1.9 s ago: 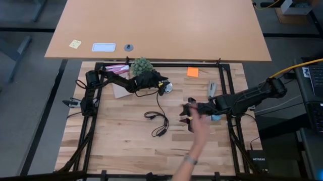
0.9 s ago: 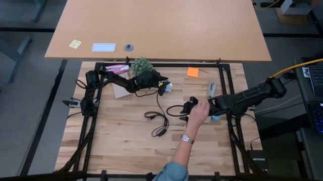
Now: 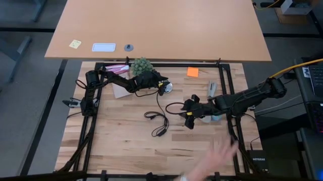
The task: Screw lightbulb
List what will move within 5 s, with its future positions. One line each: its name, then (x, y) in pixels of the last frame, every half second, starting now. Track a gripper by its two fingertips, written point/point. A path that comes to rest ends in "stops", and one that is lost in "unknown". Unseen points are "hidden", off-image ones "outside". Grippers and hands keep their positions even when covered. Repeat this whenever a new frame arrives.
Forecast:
white light bulb: (204, 116) (204, 116) (204, 116) (204, 116) (204, 116) (199, 116) (192, 115) (185, 114) (181, 113) (179, 114) (178, 113)
robot's right gripper: (180, 115)/(181, 110) (195, 109)/(196, 104) (204, 108)/(205, 103) (212, 107)/(214, 102) (211, 112)/(212, 107) (205, 117)/(206, 112) (197, 120)/(198, 115) (190, 119)/(191, 114) (187, 118)/(188, 114) (186, 120)/(188, 115) (184, 118)/(186, 114)

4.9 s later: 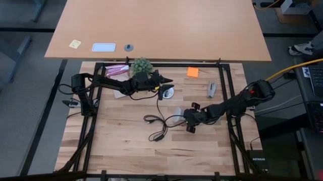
white light bulb: (178, 115) (179, 105) (180, 96) (181, 91) (184, 94) (186, 96) (183, 100) (174, 106) (171, 105) (170, 102) (168, 99)
robot's left gripper: (173, 81)/(174, 85) (173, 83)/(174, 87) (168, 83)/(169, 87) (173, 78)/(173, 82) (180, 84)/(181, 87) (176, 97)/(178, 100) (177, 103)/(178, 107) (171, 108)/(173, 112) (164, 108)/(167, 110) (166, 107)/(169, 109) (165, 105)/(168, 108)
robot's right gripper: (184, 120)/(186, 115) (183, 108)/(185, 104) (186, 100)/(186, 99) (189, 91)/(189, 90) (189, 86)/(189, 85) (185, 80)/(186, 80) (189, 94)/(190, 94) (178, 110)/(178, 109) (175, 110)/(175, 110) (169, 115)/(170, 114) (167, 114)/(168, 113)

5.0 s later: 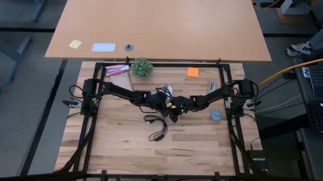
white light bulb: (168, 99) (169, 98) (171, 97) (172, 96) (167, 81) (153, 74) (146, 84) (150, 89) (160, 82) (165, 78) (165, 79)
robot's left gripper: (165, 105)/(168, 108) (165, 103)/(169, 106) (166, 106)/(169, 108) (169, 98)/(172, 101) (168, 87)/(170, 91) (152, 76)/(156, 80) (139, 93)/(143, 96) (153, 92)/(156, 96) (165, 84)/(166, 88) (169, 80)/(170, 84) (168, 79)/(170, 83)
robot's right gripper: (167, 114)/(168, 113) (168, 115)/(168, 114) (172, 112)/(172, 112) (178, 99)/(178, 99) (184, 93)/(184, 92) (188, 94)/(188, 94) (188, 95)/(188, 94) (183, 91)/(183, 91) (179, 86)/(179, 85) (175, 73)/(176, 72) (171, 72)/(172, 71)

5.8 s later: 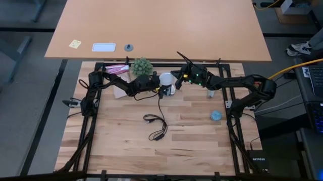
robot's right gripper: (170, 73)/(171, 73) (173, 70)/(173, 70) (173, 70)/(173, 70) (174, 69)/(174, 69) (178, 73)/(178, 73) (178, 85)/(179, 85) (174, 87)/(174, 86) (174, 85)/(174, 85) (175, 90)/(175, 89) (176, 81)/(176, 81) (179, 68)/(179, 67)

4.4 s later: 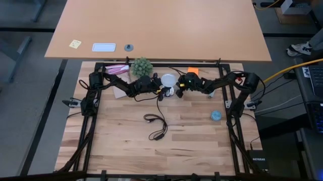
black power cord: (157, 123) (157, 123) (157, 123) (157, 123) (157, 123) (154, 122) (148, 120) (146, 119) stops
robot's right gripper: (175, 83)/(175, 83) (178, 70)/(178, 70) (174, 75)/(175, 74) (168, 79)/(168, 78) (166, 80)/(167, 80) (166, 82)/(166, 81) (166, 82)/(166, 81) (165, 83)/(165, 83) stops

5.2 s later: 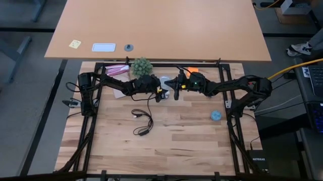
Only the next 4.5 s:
robot's left gripper: (165, 85)/(168, 90) (163, 83)/(165, 89) (156, 86)/(158, 92) (155, 86)/(158, 91) (158, 84)/(160, 89) (160, 82)/(163, 87) (159, 83)/(162, 88) (156, 84)/(159, 89) (160, 82)/(162, 87) (161, 81)/(163, 86)

